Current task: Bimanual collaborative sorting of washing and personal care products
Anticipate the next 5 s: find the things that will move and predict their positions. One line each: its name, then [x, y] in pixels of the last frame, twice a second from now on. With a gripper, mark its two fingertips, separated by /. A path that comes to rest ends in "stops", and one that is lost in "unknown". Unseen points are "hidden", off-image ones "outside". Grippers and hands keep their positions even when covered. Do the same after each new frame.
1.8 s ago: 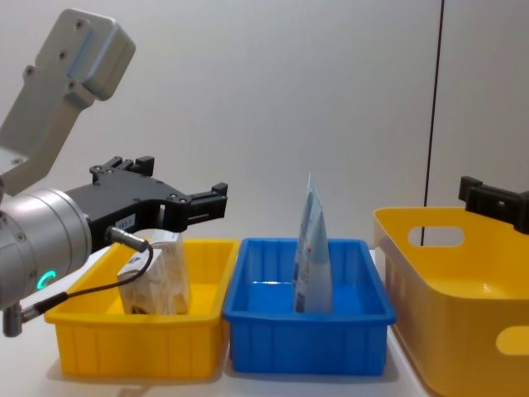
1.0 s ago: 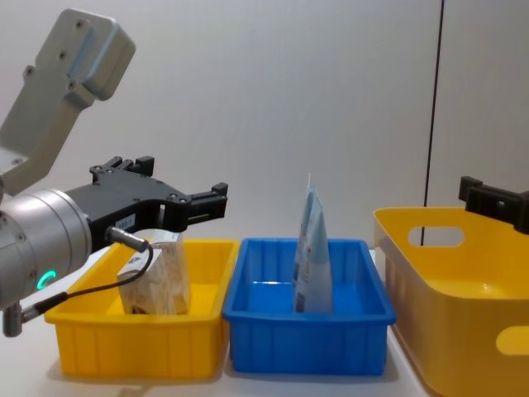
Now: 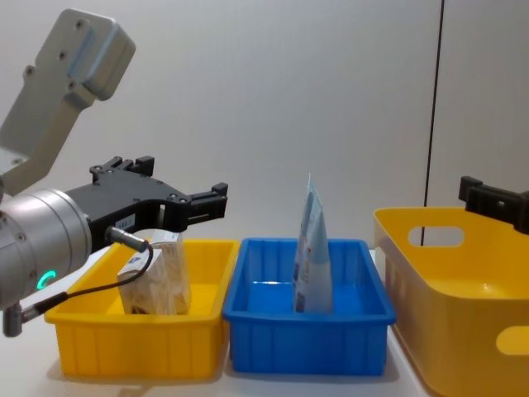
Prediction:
white leaf-patterned box: [147, 295] [147, 295] [147, 295] [147, 295] [147, 295] [147, 295] [148, 295] [150, 295] [149, 295] [146, 295] [145, 280]
left gripper: [146, 164]/[221, 192] [147, 167]/[221, 194] [135, 192]/[208, 213] [123, 216]/[195, 231] [113, 232]/[185, 247] [103, 249]/[174, 262] [100, 261]/[169, 271] [102, 270]/[168, 277] [111, 272]/[165, 278] [121, 273]/[158, 278] [127, 257]/[155, 262]

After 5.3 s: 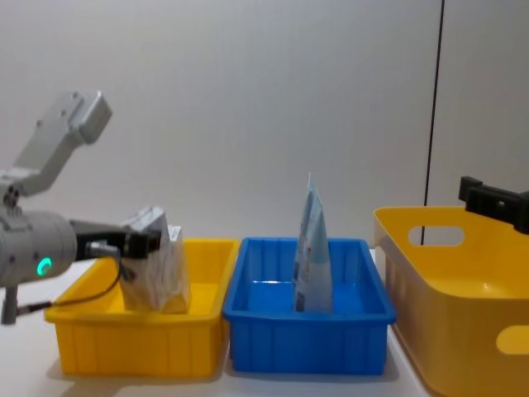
white leaf-patterned box: [146, 260] [168, 202] [203, 179] [243, 168] [287, 184] [319, 215] [341, 249] [345, 256] stops
left gripper: [129, 234]/[156, 240] [150, 174]/[177, 182] [186, 147]/[212, 158] [226, 131]/[250, 146] [269, 142]/[292, 160] [301, 166]/[323, 189] [325, 194]/[345, 221] [328, 200]/[349, 229] stops
right gripper: [466, 189]/[527, 179] [466, 189]/[527, 179] [466, 189]/[527, 179] [466, 189]/[527, 179] [466, 189]/[527, 179] [466, 189]/[527, 179] [466, 189]/[527, 179] [466, 189]/[527, 179] [461, 188]/[527, 179] [468, 207]/[520, 184] [475, 226]/[512, 190]

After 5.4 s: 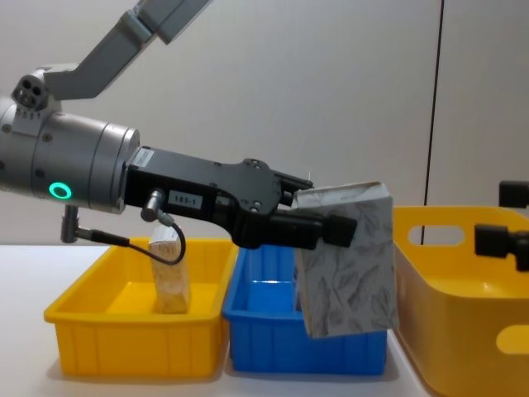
white leaf-patterned box: [345, 260] [345, 260] [345, 260] [345, 260] [345, 260] [345, 260] [344, 263] [348, 262] [360, 253] [391, 228] [437, 195]
left gripper: [329, 203]/[350, 232] [329, 203]/[350, 232] [329, 203]/[350, 232] [329, 203]/[350, 232] [329, 203]/[350, 232] [329, 203]/[350, 232] [331, 202]/[352, 237] [332, 197]/[352, 239] [330, 187]/[348, 238] [313, 176]/[335, 226] [277, 163]/[309, 205]
right gripper: [481, 241]/[505, 194] [461, 261]/[472, 208] [431, 266]/[438, 212] [399, 274]/[409, 221] [371, 290]/[383, 236] [343, 306]/[357, 251] [341, 299]/[353, 257] [345, 291]/[356, 258] [357, 281]/[367, 249] [384, 255]/[396, 229] [427, 221]/[447, 201]

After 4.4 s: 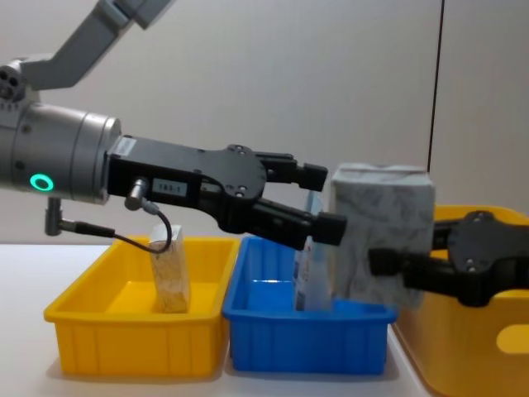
white leaf-patterned box: [382, 234] [428, 201] [464, 177] [485, 165] [503, 159] [505, 197] [494, 299] hidden hidden hidden hidden
left gripper: [321, 179]/[340, 230] [285, 166]/[314, 209] [257, 157]/[294, 194] [242, 154]/[282, 188] [229, 151]/[272, 183] stops
right gripper: [375, 262]/[385, 234] [419, 228]/[437, 207] [452, 200]/[477, 186] [472, 185]/[500, 175] [488, 175]/[520, 170] [491, 189]/[526, 185] [482, 195]/[527, 190] [465, 197]/[525, 193] [429, 198]/[495, 195] [365, 208]/[430, 204] [327, 218]/[390, 213]

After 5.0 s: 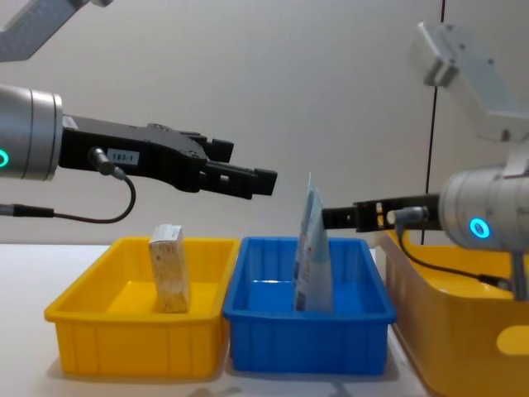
white and light blue tube: [314, 268] [314, 268] [314, 268] [314, 268] [315, 268] [316, 268] [323, 228] [346, 161] [386, 102] [419, 117] [451, 131]
right gripper: [327, 218]/[390, 213] [301, 229]/[360, 221] [296, 233]/[354, 224] [291, 236]/[348, 227] [291, 237]/[337, 230] [301, 235]/[319, 232] [316, 190]/[335, 187] [346, 118]/[364, 116] [390, 58]/[407, 57] [422, 76]/[438, 74] [453, 94]/[470, 91]

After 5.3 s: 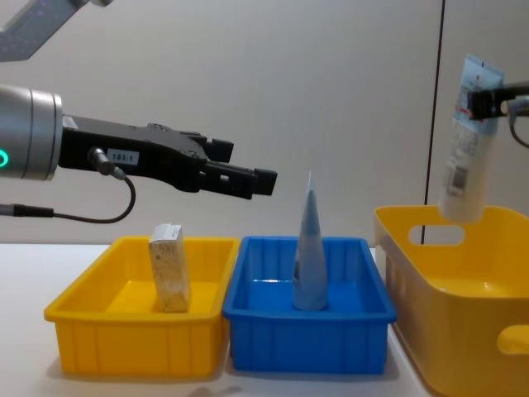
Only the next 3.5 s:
white and light blue tube: [471, 140] [491, 260] [463, 275] stops
right gripper: [472, 105]/[488, 102] [457, 123]/[503, 117] [444, 132]/[508, 123] [442, 134]/[507, 124] [439, 145]/[506, 131] [448, 171]/[508, 156] [459, 194]/[512, 174] [464, 203]/[515, 181]

